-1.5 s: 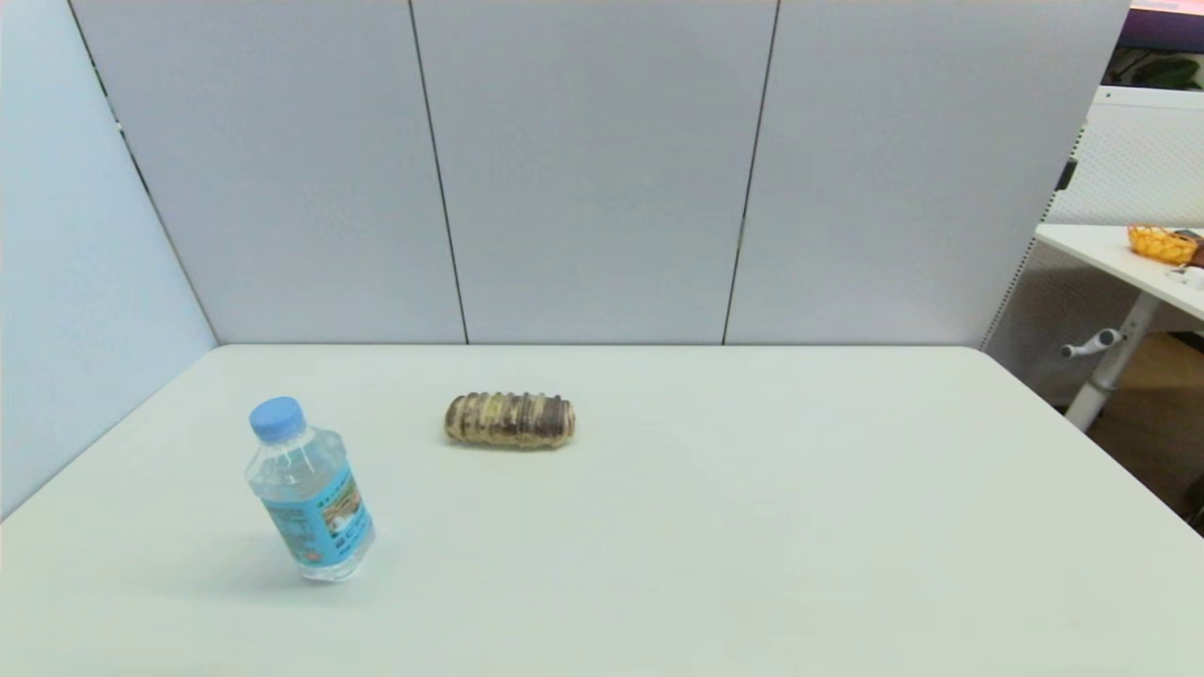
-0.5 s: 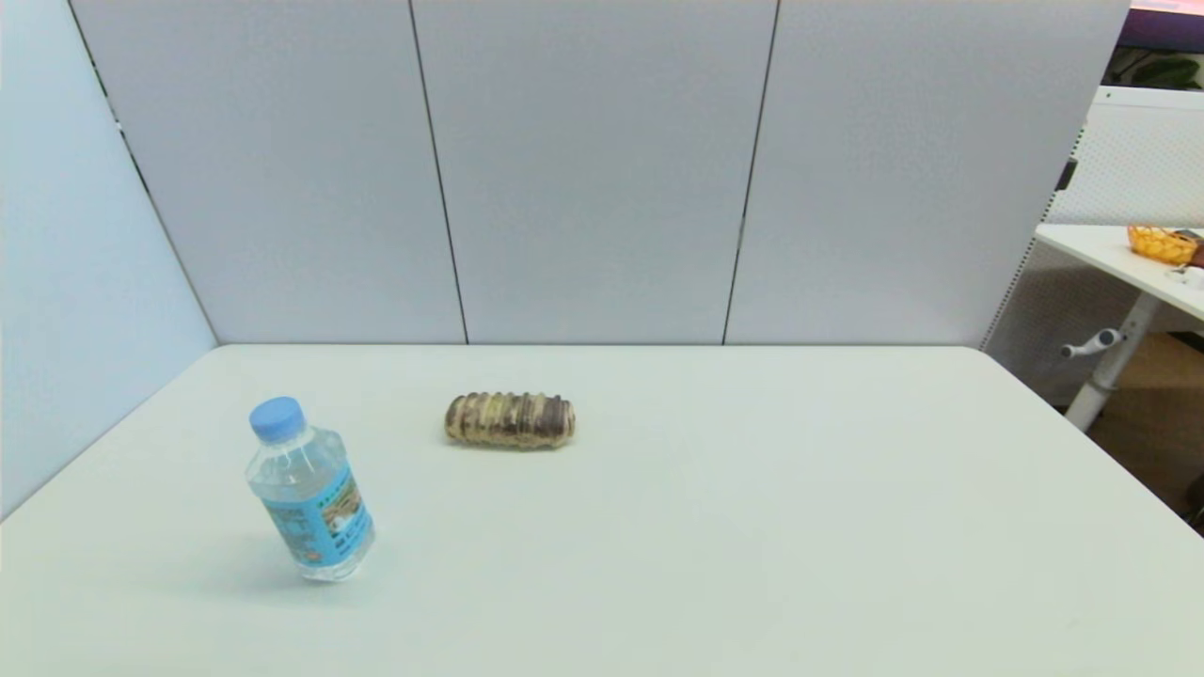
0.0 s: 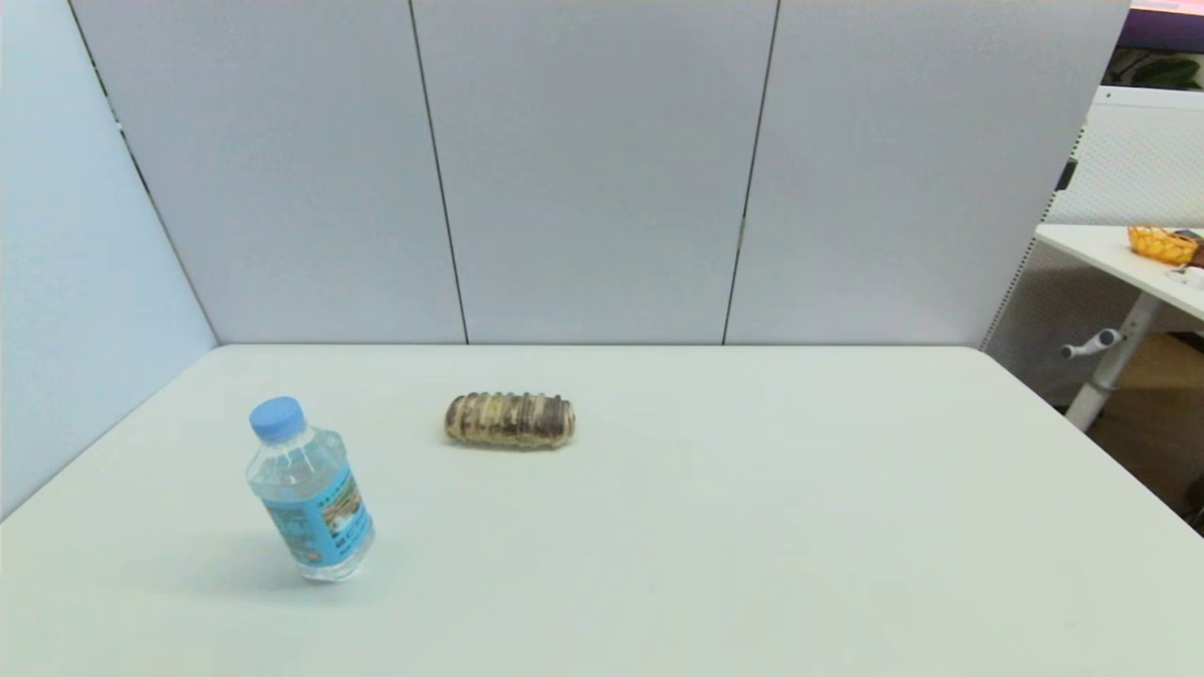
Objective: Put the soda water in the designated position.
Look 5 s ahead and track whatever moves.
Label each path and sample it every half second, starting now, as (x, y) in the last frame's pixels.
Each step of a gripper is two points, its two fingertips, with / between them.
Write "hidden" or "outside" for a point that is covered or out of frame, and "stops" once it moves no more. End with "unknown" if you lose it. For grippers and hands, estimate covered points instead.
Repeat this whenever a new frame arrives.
clear soda water bottle with blue cap and label: (310, 495) (310, 495) (310, 495) (310, 495) (310, 495) (310, 495) (310, 495) (310, 495) (300, 493) (303, 450) (322, 392)
robot's left gripper: outside outside/(163, 611) (200, 477)/(307, 521) (249, 480)/(345, 522) (271, 461)/(362, 497) (281, 433)/(371, 466) (278, 435)/(370, 466) (278, 436)/(370, 466) (295, 444)/(348, 461) (296, 416)/(349, 433) (319, 332)/(372, 349)

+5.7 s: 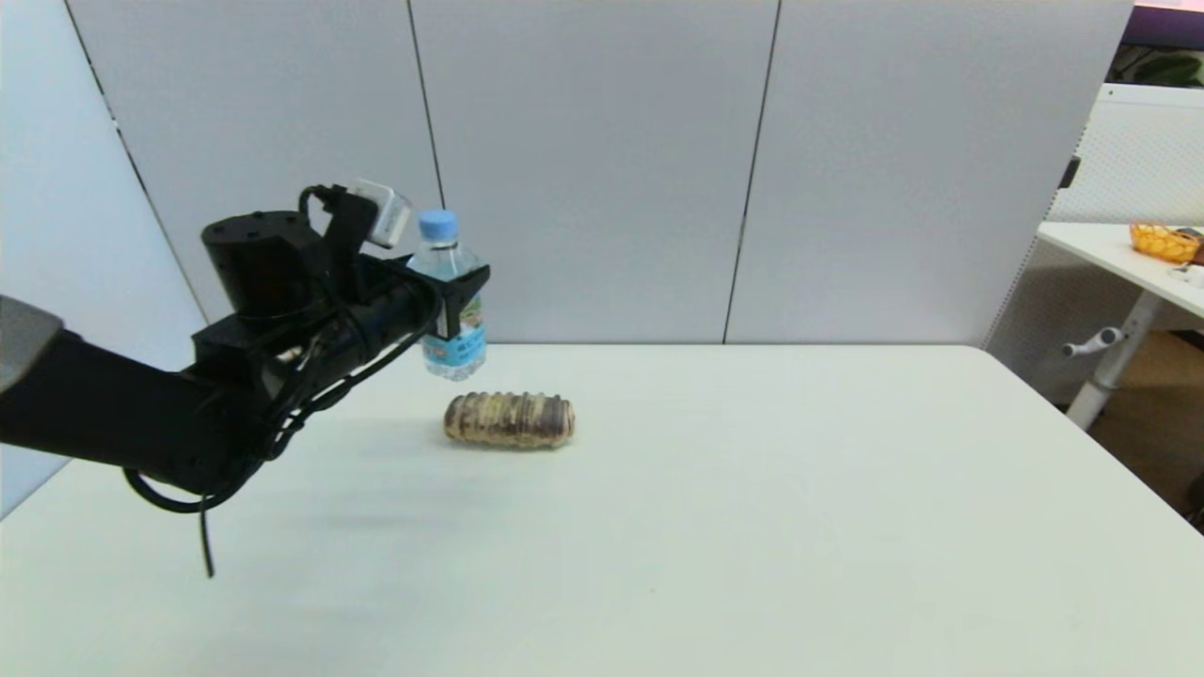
clear soda water bottle with blue cap and label: (448, 299) (502, 305) (521, 318) (525, 327) stops
robot's left gripper: (449, 253)/(493, 268) (503, 262)/(542, 277) (520, 277)/(556, 289) (524, 288)/(560, 300) (519, 288)/(565, 303) (503, 274)/(561, 294) (412, 289)/(491, 319) (178, 442)/(289, 497) outside/(66, 617) outside outside

